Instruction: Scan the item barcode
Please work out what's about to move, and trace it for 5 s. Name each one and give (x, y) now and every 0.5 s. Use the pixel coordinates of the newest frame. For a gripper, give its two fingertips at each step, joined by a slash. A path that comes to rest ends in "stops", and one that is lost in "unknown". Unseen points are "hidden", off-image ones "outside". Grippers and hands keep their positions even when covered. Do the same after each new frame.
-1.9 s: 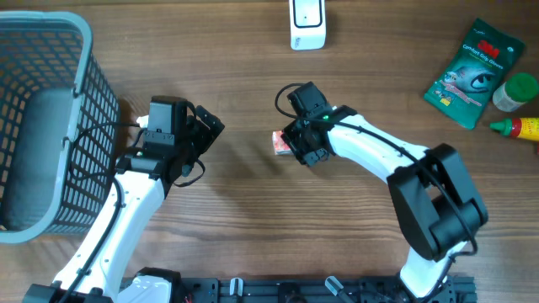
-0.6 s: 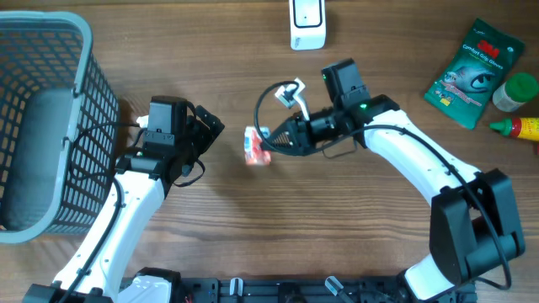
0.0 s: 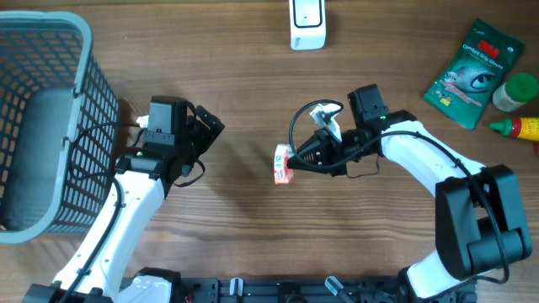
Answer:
small red and white packet: (284, 164) (285, 166) (284, 161) (304, 107) (307, 69) (305, 38) (303, 7) hidden hidden hidden (491, 113)
robot's right gripper: (288, 163)/(288, 163) (289, 166)/(289, 166) (289, 161)/(289, 161) (313, 107)/(314, 107) (334, 53)/(336, 52) (326, 20)/(327, 19) (317, 8)/(317, 6) outside (404, 14)/(406, 13) (486, 95)/(488, 96) (480, 105)/(521, 122)

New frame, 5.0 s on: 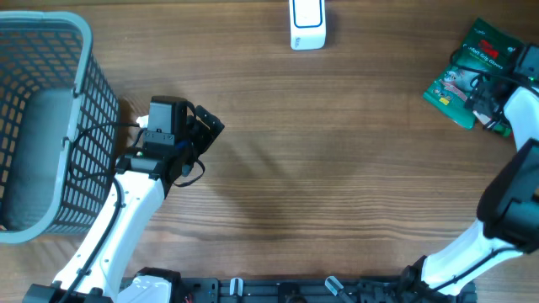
robot's right gripper: (480, 103)/(521, 120) (526, 28)/outside (517, 117)/outside (463, 179)/(524, 197) (440, 172)/(503, 170) (414, 151)/(459, 150) (407, 150)/(447, 154) (405, 151)/(443, 157) (398, 152)/(435, 155) stops

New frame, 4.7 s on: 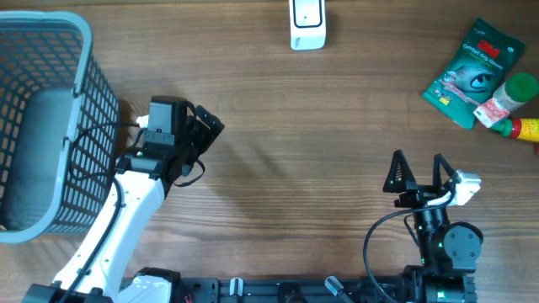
robot's left gripper: (193, 151)/(217, 121) (186, 133)/(214, 106) (165, 130)/(204, 115) (146, 165)/(181, 149) (144, 167)/(182, 157) (145, 165)/(186, 159) stops

